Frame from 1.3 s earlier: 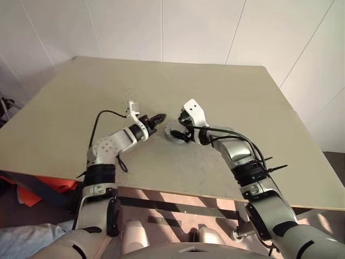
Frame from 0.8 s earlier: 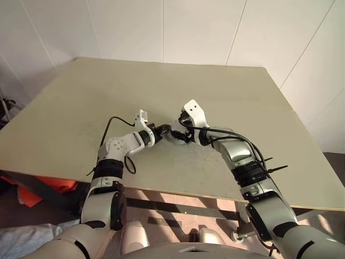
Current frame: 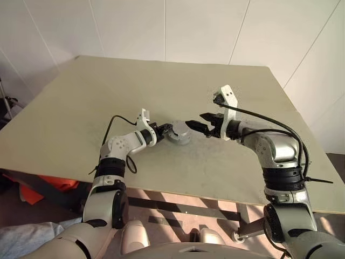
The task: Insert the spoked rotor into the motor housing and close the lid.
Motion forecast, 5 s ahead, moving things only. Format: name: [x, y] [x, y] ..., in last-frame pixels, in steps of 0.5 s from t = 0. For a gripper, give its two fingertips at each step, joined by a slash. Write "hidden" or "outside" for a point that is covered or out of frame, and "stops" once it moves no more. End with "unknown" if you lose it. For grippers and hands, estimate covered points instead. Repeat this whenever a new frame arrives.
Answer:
round grey motor housing: [180, 132] [181, 133] [177, 131] [173, 129] [173, 121] [165, 109] [155, 102] [148, 107] [149, 110] [151, 110] [152, 109]
left gripper: [172, 125]/[169, 130] [173, 125]/[170, 130] [169, 124]/[166, 129] [165, 120]/[164, 126] [154, 115]/[152, 119] [140, 107]/[139, 114] [137, 103]/[142, 115] [148, 101]/[151, 119] [151, 102]/[153, 120] [148, 104]/[149, 120] [145, 104]/[146, 118]
right gripper: [185, 122]/[199, 115] [183, 131]/[193, 133] [175, 127]/[183, 134] [172, 125]/[180, 132] [172, 115]/[179, 123] [166, 101]/[172, 111] [156, 94]/[163, 105] [150, 98]/[157, 109] [149, 101]/[157, 112] stops

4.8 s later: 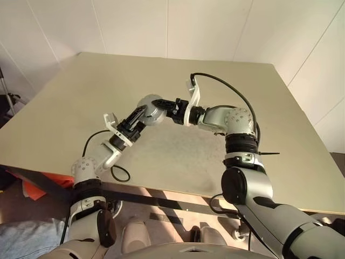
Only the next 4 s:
round grey motor housing: [152, 110] [147, 110] [123, 118] [100, 121] [82, 128] [99, 122] [90, 125] stops
left gripper: [146, 106]/[148, 120] [140, 105]/[141, 118] [118, 113]/[119, 122] [93, 115]/[95, 125] [25, 126]/[31, 129] [121, 114]/[137, 125] [134, 130]/[148, 140] [136, 126]/[150, 136] [137, 122]/[152, 133]
right gripper: [151, 102]/[159, 112] [152, 100]/[161, 110] [160, 94]/[171, 104] [161, 97]/[173, 106] [164, 99]/[177, 108] [200, 126]/[213, 113] [201, 129]/[214, 116] [198, 132]/[210, 118] [195, 129]/[206, 116]

